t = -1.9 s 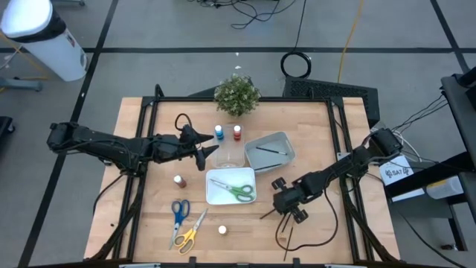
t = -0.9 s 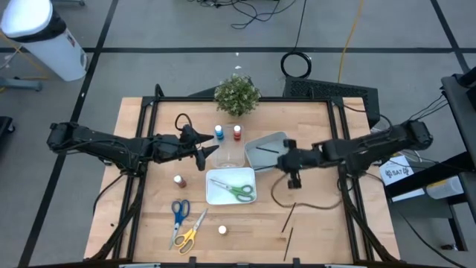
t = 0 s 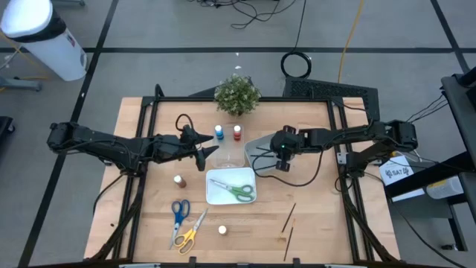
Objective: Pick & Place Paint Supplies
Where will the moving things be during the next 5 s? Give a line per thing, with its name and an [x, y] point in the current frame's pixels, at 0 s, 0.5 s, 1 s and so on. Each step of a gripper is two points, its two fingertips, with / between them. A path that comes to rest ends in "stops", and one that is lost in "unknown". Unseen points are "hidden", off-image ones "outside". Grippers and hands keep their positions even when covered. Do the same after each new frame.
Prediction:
long brown paintbrush: [289, 240] [289, 240] [289, 240] [289, 240] [286, 233] [281, 221] [274, 215] stops
gold-tipped brown paintbrush: [287, 220] [287, 220] [287, 220] [287, 220] [286, 214] [284, 203] [282, 193] [280, 187] [280, 183] stops
robot's right gripper: [274, 152]/[275, 148] [272, 178]/[271, 172] [285, 234]/[281, 229] [289, 247]/[287, 245] [279, 226]/[278, 225] [275, 223]/[275, 223] [269, 216]/[267, 211] [278, 212]/[277, 205] [283, 215]/[281, 209] [283, 220]/[282, 213] [290, 214]/[289, 209]

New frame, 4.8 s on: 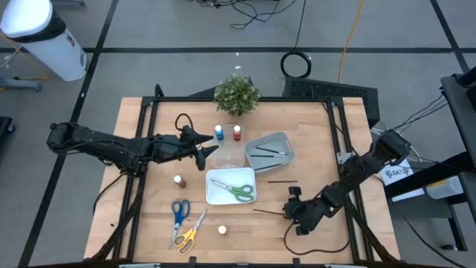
long brown paintbrush: [274, 213] [275, 217] [274, 214] [275, 206] [286, 199] [289, 197] [289, 197] [286, 196] [281, 198] [273, 191] [270, 163]
robot's right gripper: [285, 218]/[284, 212] [295, 212]/[295, 212] [290, 212]/[290, 212] [285, 204]/[285, 204] [282, 189]/[282, 188] [297, 192]/[295, 185] [300, 195]/[298, 191] [303, 193]/[303, 193] [291, 198]/[291, 198] [285, 192]/[285, 192] [277, 160]/[277, 160]

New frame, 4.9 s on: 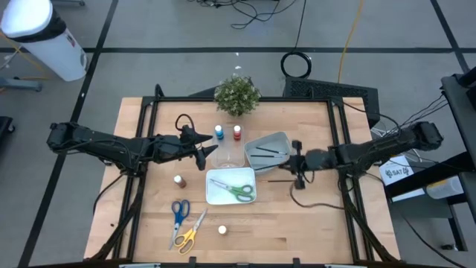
black paintbrush: [266, 156] [266, 156] [266, 156] [266, 156] [266, 156] [270, 162] [273, 166] [274, 166] stops
long brown paintbrush: [269, 167] [272, 147] [269, 152] [269, 153] [269, 153] [271, 160] [274, 164] [276, 163] stops
gold-tipped brown paintbrush: [280, 181] [280, 181] [280, 181] [280, 181] [280, 181] [280, 182] [279, 184] [277, 187] [275, 190] hidden hidden
silver-tipped black paintbrush: [271, 150] [271, 150] [271, 150] [271, 150] [271, 150] [273, 158] [275, 164] [276, 163] [278, 162] stops
dark blue paintbrush: [270, 166] [270, 166] [270, 166] [270, 166] [270, 167] [272, 167] [274, 167] [276, 166] stops
robot's right gripper: [277, 167]/[277, 167] [280, 150]/[280, 150] [276, 160]/[277, 153] [265, 188]/[265, 182] [268, 186]/[268, 180] [273, 186]/[273, 183] [272, 185]/[272, 185] [270, 185]/[270, 185] [269, 191]/[269, 191] [270, 193]/[270, 192] [262, 202]/[259, 194]

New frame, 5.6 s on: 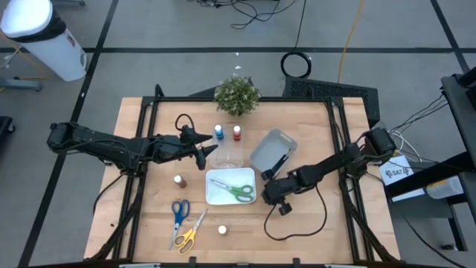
gold-tipped brown paintbrush: hidden [273, 189] [275, 191] [277, 194] [277, 194] [277, 194] [277, 194] [278, 195] [282, 200] [286, 207] [287, 210]
robot's right gripper: [269, 199]/[267, 196] [267, 193]/[267, 193] [308, 159]/[308, 159] [310, 146]/[310, 146] [296, 150]/[296, 150] [291, 157]/[291, 157] [292, 169]/[292, 169] [279, 186]/[279, 186] [282, 195]/[282, 195] [277, 212]/[277, 210] [282, 225]/[279, 218]

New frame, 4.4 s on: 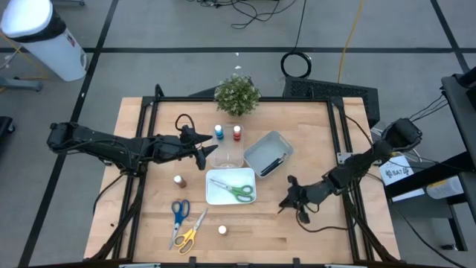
gold-tipped brown paintbrush: [286, 206] [287, 209] hidden hidden hidden hidden hidden [268, 152] stops
robot's left gripper: [213, 136]/[218, 145] [213, 136]/[218, 145] [213, 136]/[218, 145] [213, 136]/[218, 145] [213, 136]/[218, 145] [213, 136]/[218, 145] [213, 136]/[218, 145] [211, 138]/[216, 147] [183, 164]/[189, 172] [174, 174]/[182, 181] [175, 177]/[181, 181]
robot's right gripper: [279, 207]/[279, 207] [281, 226]/[277, 218] [291, 215]/[290, 214] [287, 213]/[287, 213] [279, 212]/[279, 212] [268, 188]/[268, 188] [259, 156]/[259, 155] [261, 163]/[261, 155] [262, 176]/[261, 166] stops

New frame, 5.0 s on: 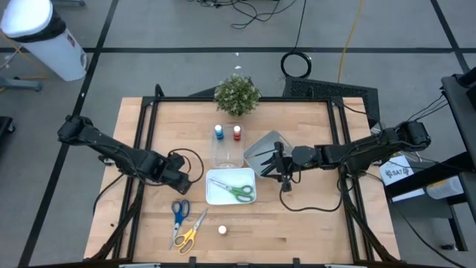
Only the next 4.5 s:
brown paint bottle with white cap: hidden hidden [224, 141] hidden hidden hidden hidden [239, 157] stops
robot's left gripper: [175, 177]/[181, 181] [188, 163]/[192, 167] [218, 135]/[222, 140] [233, 141]/[235, 146] [237, 148]/[239, 153] [239, 148]/[243, 157] [234, 145]/[239, 158] [227, 195]/[226, 212] [229, 224]/[225, 238] [227, 223]/[224, 236]

